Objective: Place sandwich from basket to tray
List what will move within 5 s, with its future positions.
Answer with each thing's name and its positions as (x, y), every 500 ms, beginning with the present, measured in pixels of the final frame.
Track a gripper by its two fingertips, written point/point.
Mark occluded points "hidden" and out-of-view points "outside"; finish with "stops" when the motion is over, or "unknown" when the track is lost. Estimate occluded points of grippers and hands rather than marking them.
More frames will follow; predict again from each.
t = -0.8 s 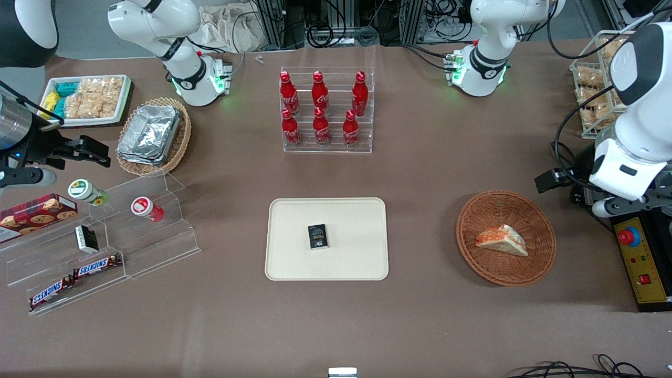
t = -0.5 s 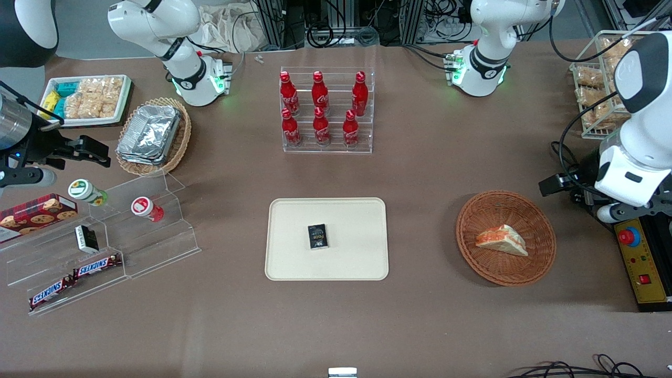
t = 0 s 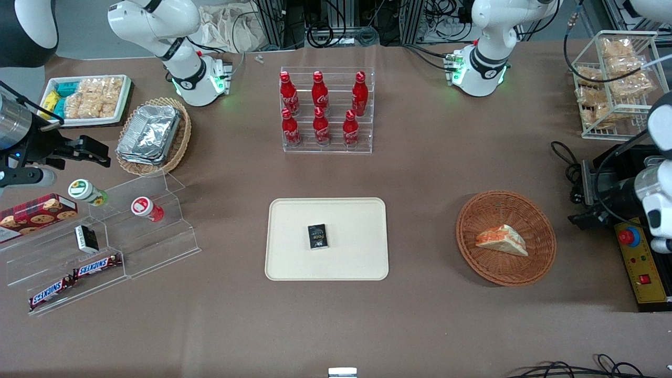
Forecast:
wrapped triangular sandwich: (502, 240) (502, 240) (502, 240) (502, 240) (502, 240) (503, 239) (503, 219) (419, 221) hidden hidden (370, 235)
gripper: (577, 226)/(601, 204) (557, 246)/(564, 215) (532, 264)/(536, 233) (514, 260)/(518, 231) (503, 253)/(508, 225) (505, 248)/(507, 236) (510, 222)/(515, 216) (418, 229)/(425, 227) (364, 232)/(370, 231) (365, 232)/(377, 233) (382, 236)/(414, 236)

